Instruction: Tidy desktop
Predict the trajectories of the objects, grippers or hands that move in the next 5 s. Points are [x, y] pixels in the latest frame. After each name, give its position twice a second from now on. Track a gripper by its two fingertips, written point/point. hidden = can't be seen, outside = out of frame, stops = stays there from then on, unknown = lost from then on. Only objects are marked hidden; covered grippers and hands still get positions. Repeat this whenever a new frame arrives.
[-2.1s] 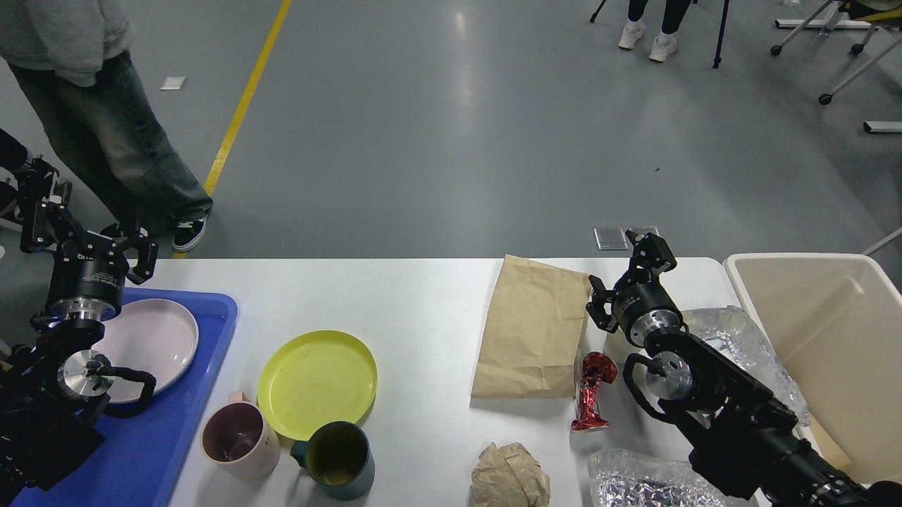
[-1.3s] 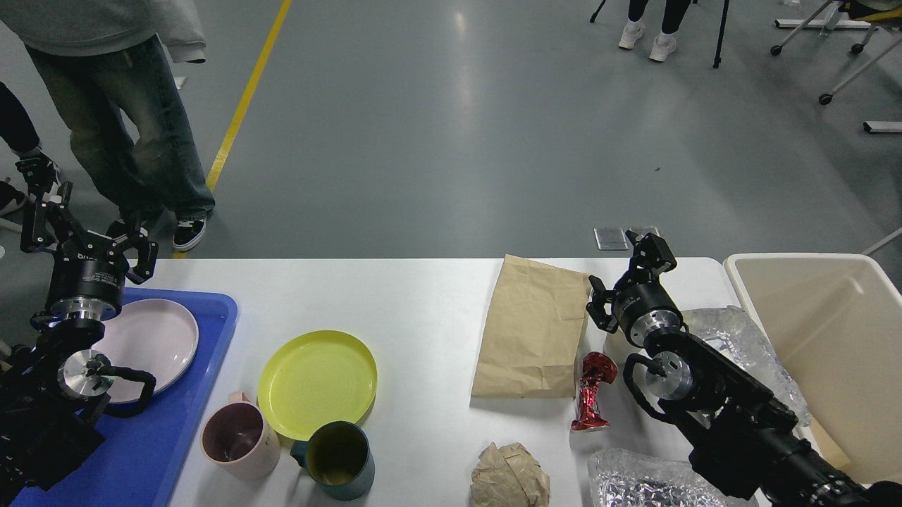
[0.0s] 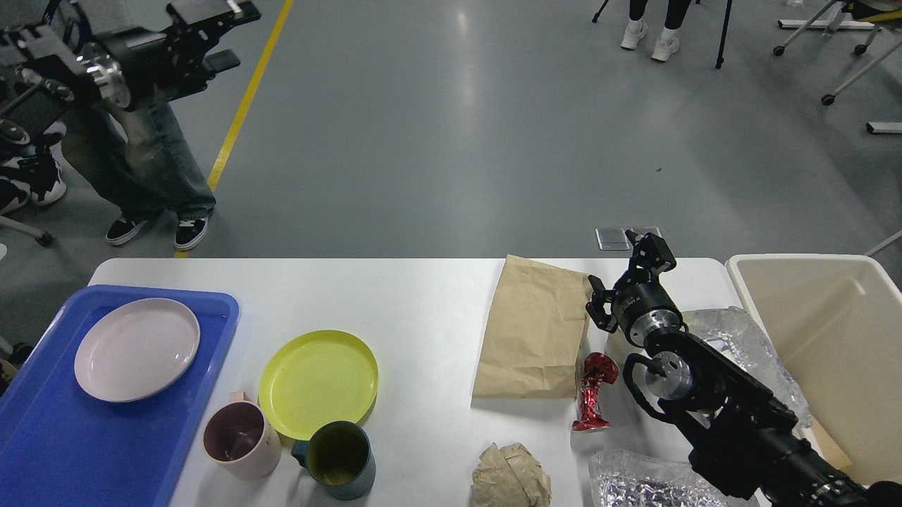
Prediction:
robot's left gripper: [271, 2]/[247, 45] [328, 220]/[281, 237] [358, 209]/[306, 216] [357, 220]/[306, 228] [358, 234]/[306, 242] [356, 247]/[305, 255] [357, 252]/[306, 260] [364, 249]/[314, 258] [364, 329]/[313, 338] [322, 425]/[267, 426] [317, 413]/[262, 413]

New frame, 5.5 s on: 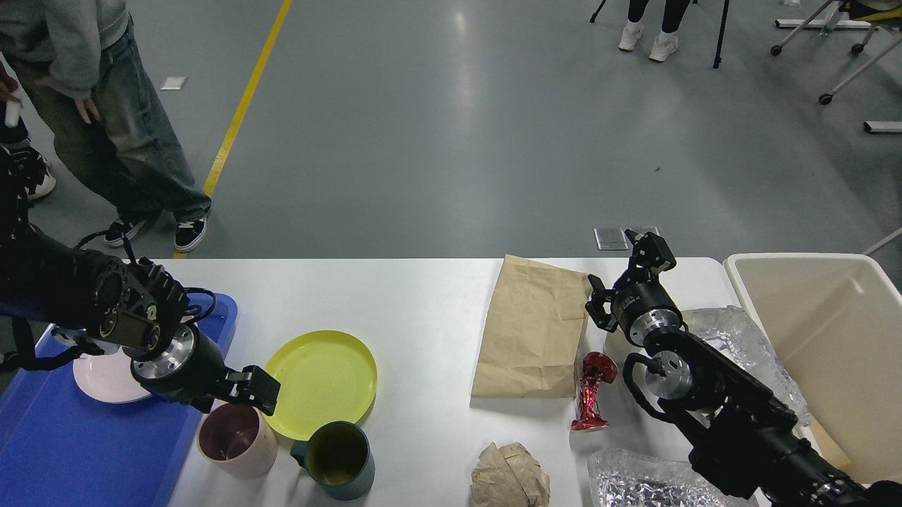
pink mug: [238, 439] [238, 439] [238, 439] [238, 439] [238, 439] [235, 439] [230, 439] [228, 436] [230, 416] [222, 394] [177, 386]
robot's left gripper: [273, 409]/[214, 408] [244, 434]/[182, 432] [234, 451]/[173, 448] [240, 440]/[181, 436] [231, 444]/[184, 442] [223, 445]/[193, 444] [210, 443]/[196, 442] [206, 439]/[205, 439] [212, 419]/[211, 419] [198, 392]/[196, 392] [155, 382]/[153, 383]

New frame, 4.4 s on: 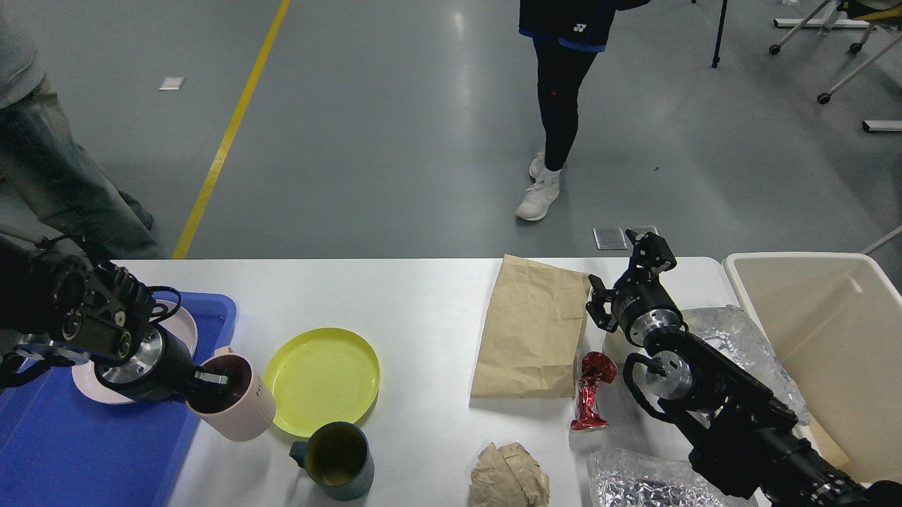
pink mug: [231, 396] [186, 388] [125, 402] [39, 440] [14, 456] stops
robot's left gripper: [208, 399]/[206, 399] [159, 382]/[157, 382] [89, 420]/[86, 421] outside outside outside outside outside [75, 334]/[19, 366] [233, 344]/[180, 356] [262, 425]/[212, 431]

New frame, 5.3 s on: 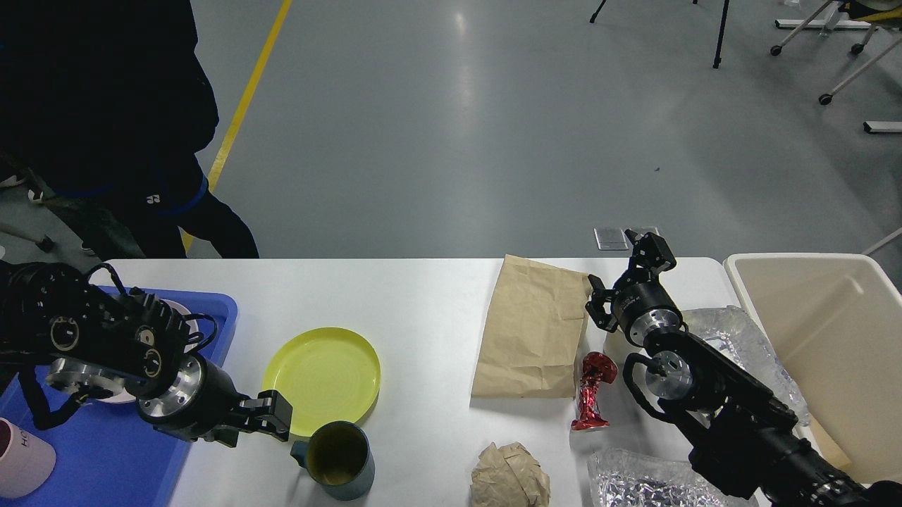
dark teal mug: [337, 461] [337, 461] [337, 461] [337, 461] [337, 461] [337, 463] [335, 461] [305, 422] [275, 384] [234, 371] [185, 408]
robot's left gripper: [288, 435]/[241, 441] [317, 456]/[271, 464] [335, 462]/[292, 476] [337, 466]/[299, 481] [326, 461]/[302, 470] [318, 477]/[310, 480] [316, 478]/[316, 478] [323, 471]/[323, 471] [290, 410]/[289, 410] [205, 387]/[203, 388] [125, 460]/[120, 462]

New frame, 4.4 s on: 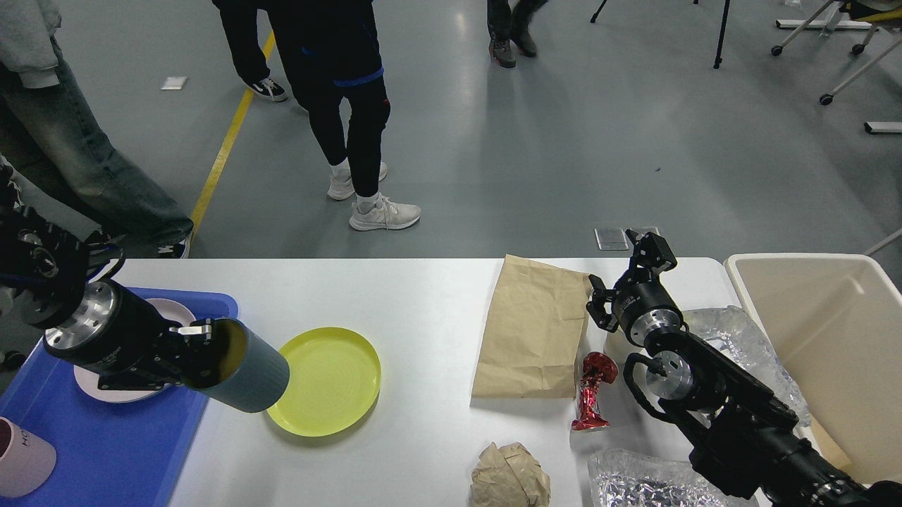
dark teal mug: [241, 366] [192, 402] [143, 439] [110, 466] stops
robot's left gripper: [215, 384]/[213, 385] [135, 451]/[131, 453] [84, 467]/[79, 469] [69, 482]/[60, 486] [82, 470]/[49, 485] [93, 473]/outside [105, 442]/[31, 485] [205, 359]/[140, 395] [321, 380]/[264, 409] [301, 395]/[249, 430] [283, 398]/[236, 436]

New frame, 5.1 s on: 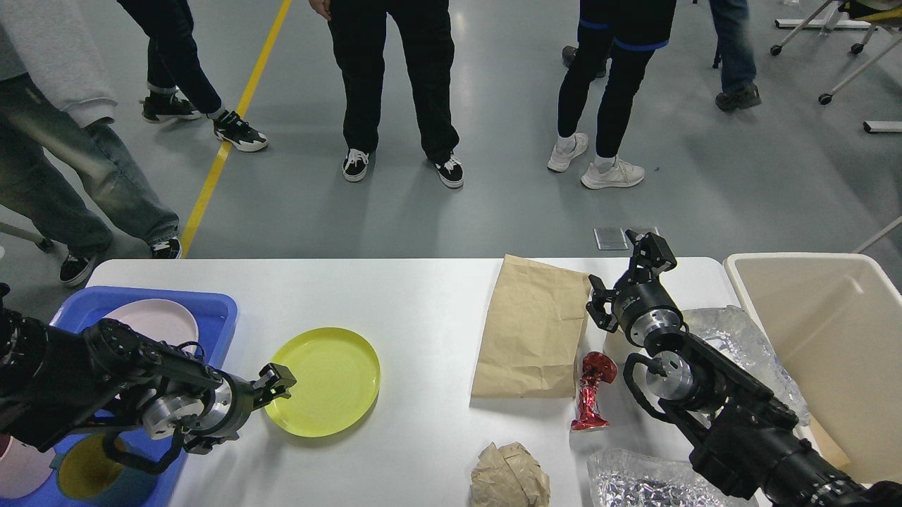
yellow plate: [321, 382] [321, 382] [321, 382] [321, 382] [321, 382] [319, 383] [317, 384] [319, 381] [327, 366] [312, 345] [247, 327]
robot's left gripper: [280, 398]/[232, 436] [266, 394]/[228, 425] [270, 403]/[245, 423] [267, 405]/[250, 419] [267, 406]/[251, 419] [262, 408]/[253, 416] [262, 411]/[254, 418] [259, 414]/[258, 415] [264, 412]/[264, 412] [254, 374]/[253, 375] [176, 356]/[175, 357]

